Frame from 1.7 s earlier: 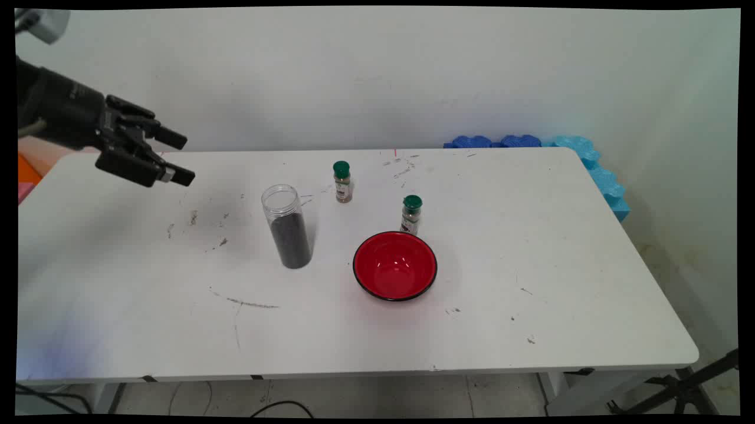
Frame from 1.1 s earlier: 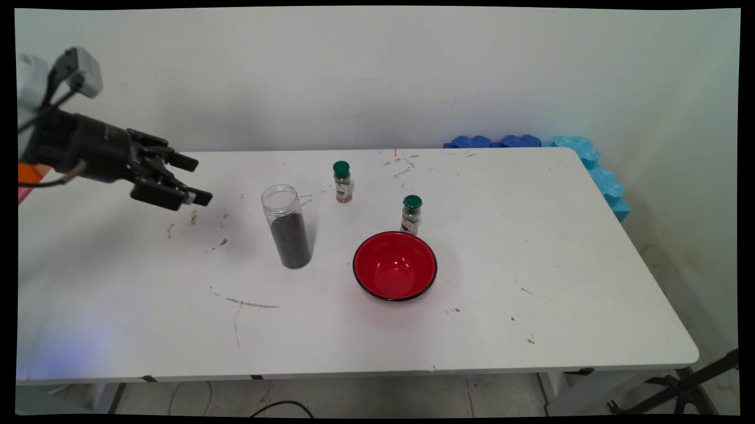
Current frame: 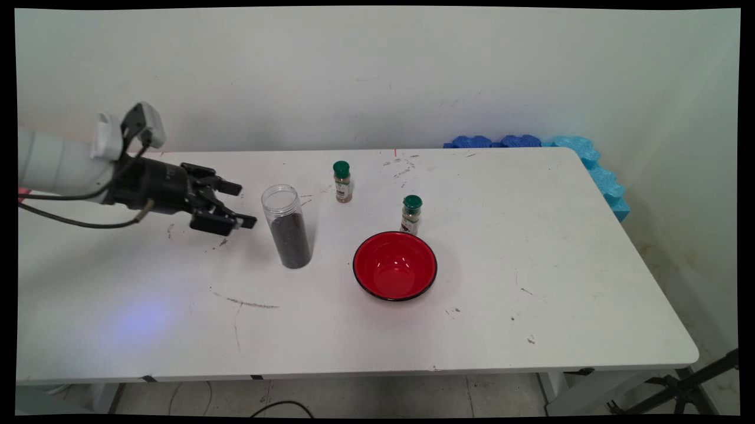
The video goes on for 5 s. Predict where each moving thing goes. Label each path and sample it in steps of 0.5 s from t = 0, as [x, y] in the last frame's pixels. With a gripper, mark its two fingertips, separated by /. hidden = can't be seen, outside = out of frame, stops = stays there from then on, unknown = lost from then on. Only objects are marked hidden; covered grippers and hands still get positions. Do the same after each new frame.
clear jar of dark grains: [288, 226] [288, 226] [288, 226] [288, 225] [290, 223] [277, 217] [265, 206] [281, 200] [320, 201] [349, 228] [372, 252]
black robot gripper: [255, 223]/[241, 190] [271, 227]/[258, 194] [287, 232]/[275, 199] [294, 229]/[283, 200] [297, 226]/[287, 203] [284, 222]/[275, 196] [273, 209]/[268, 185] [289, 199]/[285, 177] [327, 197]/[323, 178] [362, 223]/[355, 204] [386, 244]/[378, 228]

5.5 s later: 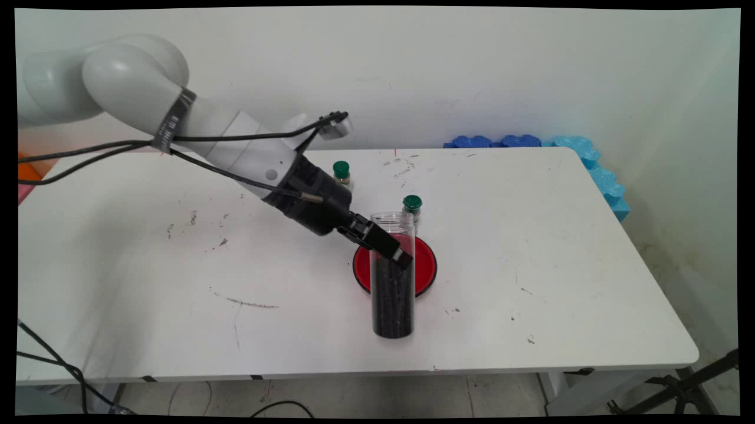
clear jar of dark grains: [393, 274] [401, 285] [408, 294] [409, 295] [414, 291] [417, 290] [420, 289] [423, 287] [428, 281] [435, 269] [439, 262]
black robot gripper: [408, 263]/[399, 250] [415, 267]/[397, 262] [421, 271]/[394, 274] [418, 267]/[388, 280] [420, 259]/[391, 280] [423, 255]/[394, 280] [426, 252]/[397, 280] [428, 249]/[400, 280] [430, 243]/[403, 275] [432, 233]/[409, 267] [434, 227]/[413, 263]

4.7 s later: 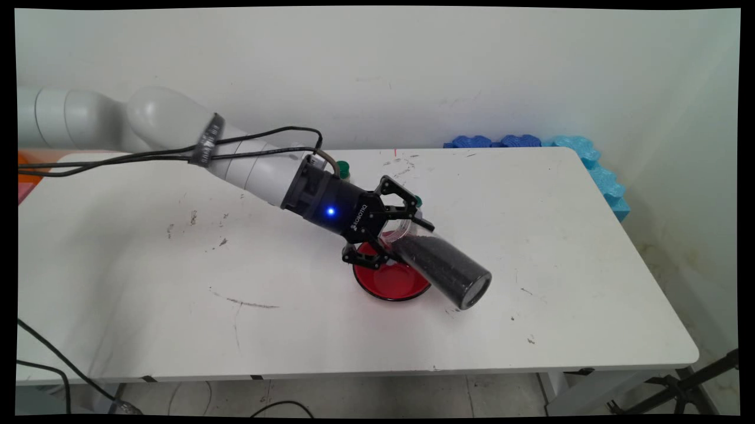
clear jar of dark grains: [438, 264] [440, 261] [440, 264] [437, 270] [433, 271] [432, 264] [433, 257] [435, 253] [439, 251] stops

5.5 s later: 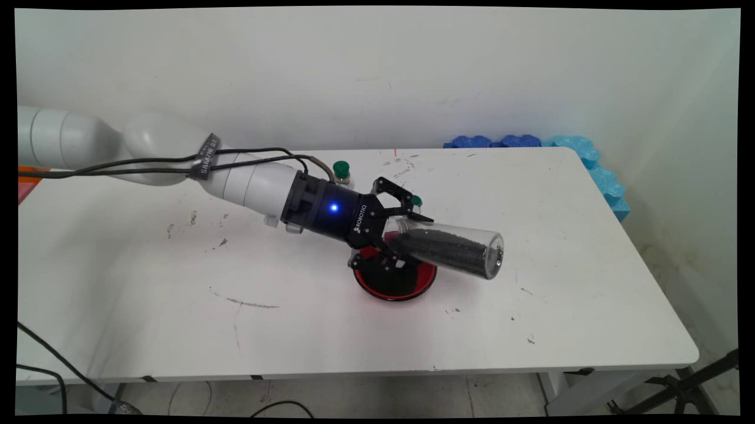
clear jar of dark grains: [444, 247] [446, 249] [441, 259] [437, 267] [431, 271] [424, 268] [416, 258] [402, 234] [389, 204] [375, 172] [354, 154]
black robot gripper: [433, 221]/[418, 261] [435, 222]/[420, 262] [434, 227]/[414, 265] [432, 231]/[408, 267] [429, 233]/[403, 267] [425, 233]/[397, 258] [421, 228]/[392, 243] [411, 211]/[385, 215] [401, 186]/[382, 183] [388, 162]/[376, 150] [365, 151]/[358, 133]

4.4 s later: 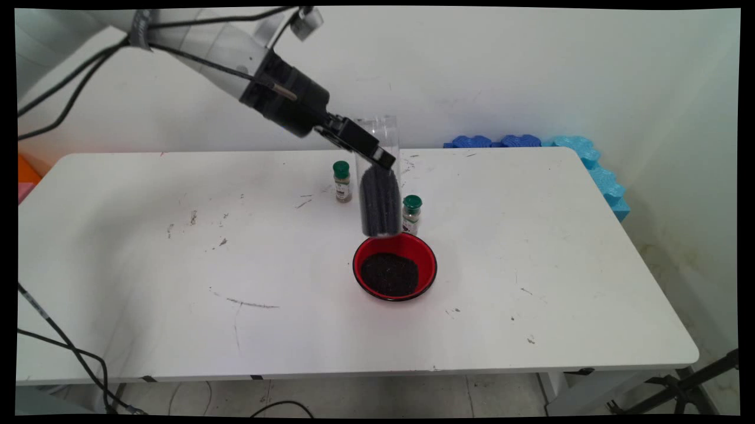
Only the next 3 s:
clear jar of dark grains: [379, 177] [359, 155] [334, 151] [321, 149] [326, 157] [334, 174] [342, 191]
black robot gripper: [392, 165]/[379, 154] [371, 151]/[363, 134] [343, 152]/[339, 130] [332, 151]/[326, 129] [337, 158]/[329, 137] [346, 175]/[337, 155] [354, 192]/[344, 173]

